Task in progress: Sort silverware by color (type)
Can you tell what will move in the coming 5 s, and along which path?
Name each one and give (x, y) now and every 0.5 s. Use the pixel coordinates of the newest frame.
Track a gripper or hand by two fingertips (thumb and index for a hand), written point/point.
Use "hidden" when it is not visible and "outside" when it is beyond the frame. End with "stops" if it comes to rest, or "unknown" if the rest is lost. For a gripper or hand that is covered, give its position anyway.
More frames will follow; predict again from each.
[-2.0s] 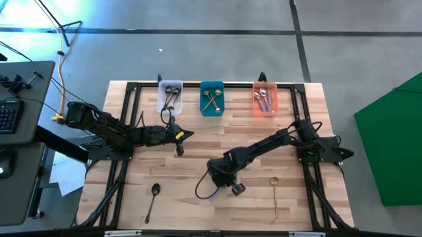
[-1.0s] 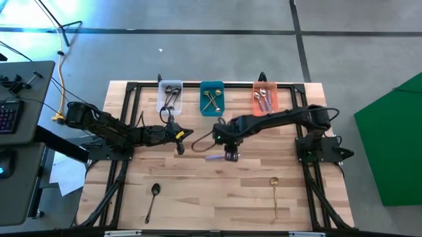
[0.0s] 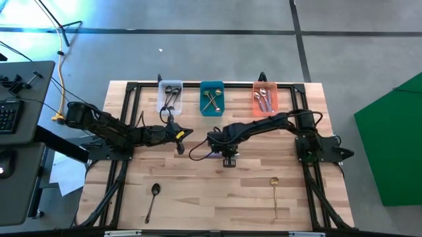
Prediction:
purple-handled silver spoon: (223, 155) (238, 126) (256, 100) (263, 95) (264, 98) stops
gold spoon: (275, 196) (275, 196) (275, 196) (275, 196) (275, 196) (275, 196) (275, 196) (275, 196) (275, 196) (271, 190) (256, 166)
robot's left gripper: (193, 131)/(193, 131) (193, 131)/(193, 131) (193, 131)/(193, 131) (192, 129)/(192, 129) (192, 129)/(192, 129) (193, 128)/(193, 128) (193, 118)/(193, 119) (195, 111)/(195, 111) (196, 113)/(196, 113) (197, 115)/(197, 115) (192, 117)/(192, 117)
robot's right gripper: (227, 157)/(227, 156) (236, 137)/(236, 137) (267, 99)/(267, 99) (266, 100)/(267, 100) (265, 100)/(268, 99) (259, 103)/(259, 103) (259, 151)/(259, 151) (273, 187)/(276, 187) (273, 189)/(277, 189) (272, 190)/(272, 190) (253, 162)/(253, 162)

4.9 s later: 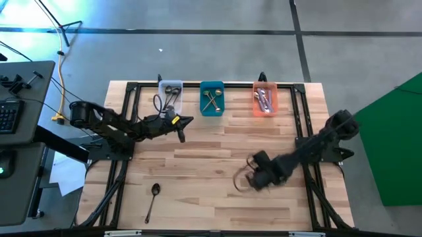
gold spoon: (263, 178) (233, 124) (217, 96) (213, 97) stops
robot's left gripper: (194, 118)/(194, 118) (187, 115)/(187, 115) (186, 114)/(186, 114) (186, 113)/(186, 113) (186, 113)/(186, 113) (187, 113)/(187, 113) (187, 117)/(187, 117) (184, 127)/(184, 127) (165, 152)/(165, 152) (150, 185)/(151, 185) (153, 198)/(159, 200)
robot's right gripper: (258, 170)/(259, 170) (226, 120)/(226, 120) (215, 88)/(215, 88) (210, 94)/(210, 94) (209, 95)/(212, 93) (206, 86)/(206, 85) (198, 103)/(198, 103) (224, 113)/(224, 113) (232, 114)/(232, 114) stops

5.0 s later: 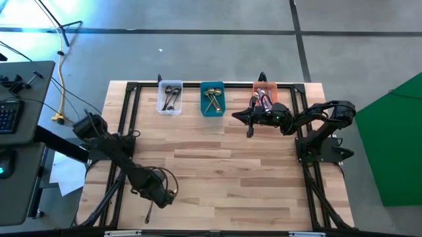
black spoon: (152, 202) (152, 203) (160, 178) (166, 126) (169, 94) (169, 96) (169, 97) (169, 98) hidden (169, 98) (169, 98)
robot's left gripper: (153, 198)/(159, 200) (151, 200)/(155, 201) (160, 177)/(160, 177) (166, 126)/(166, 126) (171, 88)/(171, 88) (174, 95)/(174, 95) (171, 96)/(172, 96) (173, 93)/(176, 95) (187, 100)/(188, 102) (186, 116)/(186, 116) (184, 115)/(184, 115)
robot's right gripper: (232, 114)/(232, 114) (232, 115)/(232, 115) (232, 115)/(232, 115) (232, 115)/(232, 115) (232, 115)/(232, 115) (231, 115)/(231, 115) (231, 115)/(231, 115) (232, 115)/(232, 115) (237, 112)/(237, 112) (248, 117)/(248, 117) (258, 119)/(258, 119)

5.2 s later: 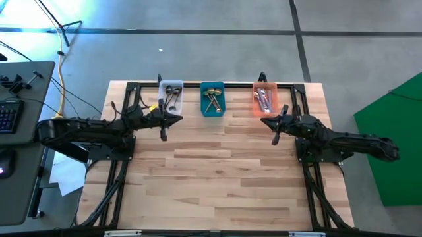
robot's left gripper: (183, 117)/(183, 117) (177, 118)/(177, 118) (169, 115)/(169, 115) (164, 117)/(164, 117) (164, 115)/(164, 115) stops
robot's right gripper: (260, 119)/(260, 119) (267, 118)/(267, 118) (267, 117)/(267, 117) (268, 115)/(268, 115) (269, 112)/(269, 112) stops

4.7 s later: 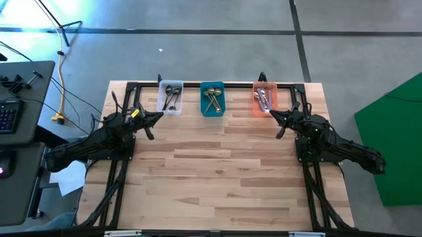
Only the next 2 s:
hand on the right: outside outside (30, 224)/(44, 225) (35, 211)/(47, 213) (32, 201)/(44, 203)

